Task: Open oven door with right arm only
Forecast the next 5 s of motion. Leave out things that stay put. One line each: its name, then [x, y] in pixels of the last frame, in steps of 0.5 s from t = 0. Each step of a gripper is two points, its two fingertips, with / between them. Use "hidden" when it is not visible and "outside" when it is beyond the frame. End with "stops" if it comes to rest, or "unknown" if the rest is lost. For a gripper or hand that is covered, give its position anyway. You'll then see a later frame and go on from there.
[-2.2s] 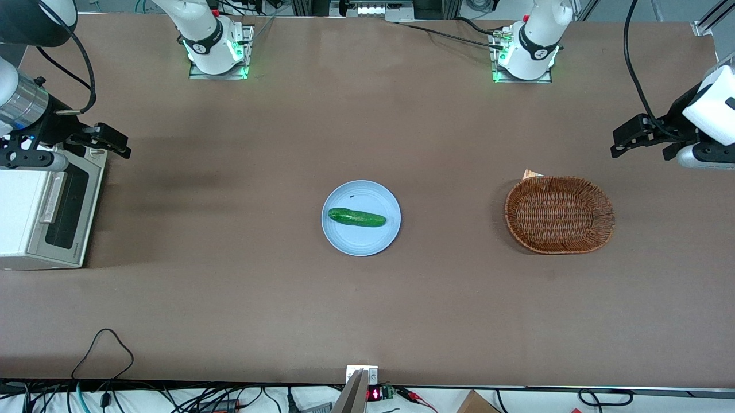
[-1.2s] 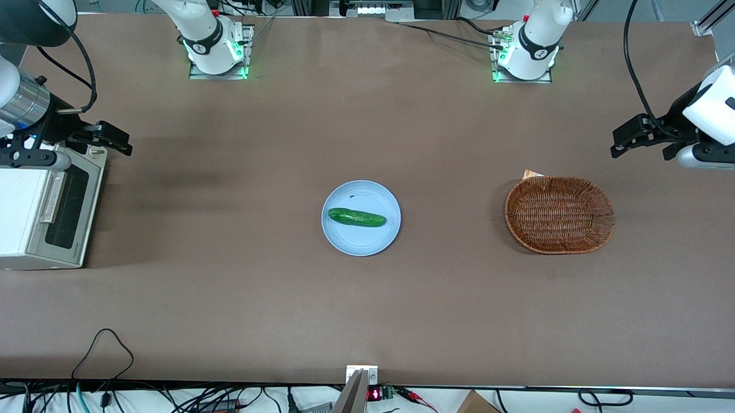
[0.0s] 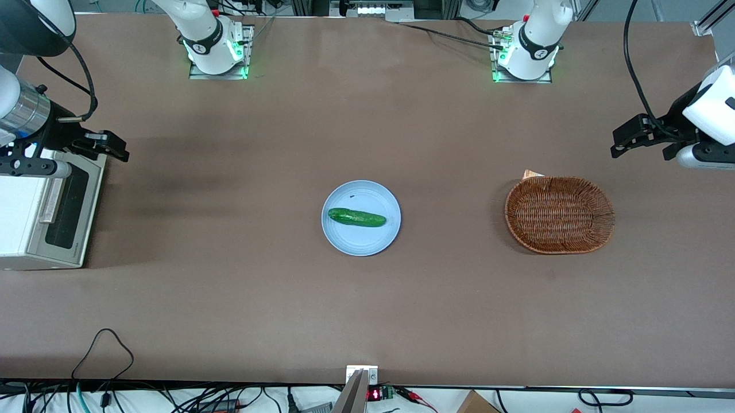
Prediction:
gripper: [97, 156]/[126, 158] [112, 158]/[115, 158] [113, 147]/[114, 147] [85, 149]/[87, 149] [37, 174]/[39, 174] [47, 198]/[48, 199] [46, 199]/[48, 200] [49, 201]/[50, 201] [49, 201]/[51, 202] [52, 202]/[54, 203] [76, 204]/[77, 204]

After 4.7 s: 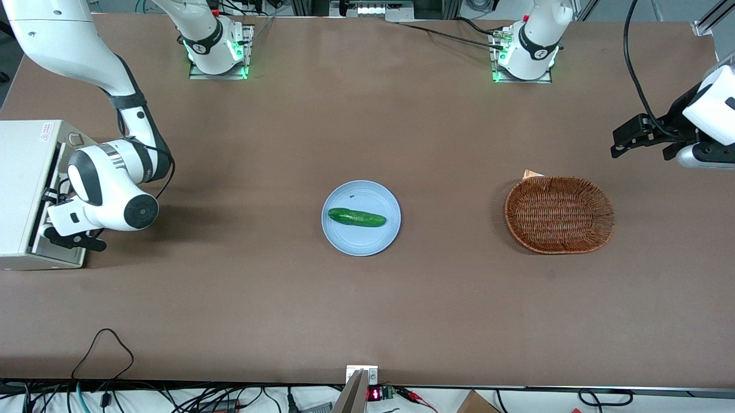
oven door with glass window: [69, 209] [83, 210] [97, 210] [109, 211] [114, 214] stops
gripper: [59, 203]/[60, 203] [96, 207]/[97, 207] [122, 212]/[123, 212] [132, 215]/[133, 216] [141, 218]/[142, 218] [148, 218]/[149, 218] [154, 216]/[155, 216] [154, 209]/[165, 212] [121, 182]/[159, 191] [108, 163]/[147, 171] [98, 169]/[138, 172]

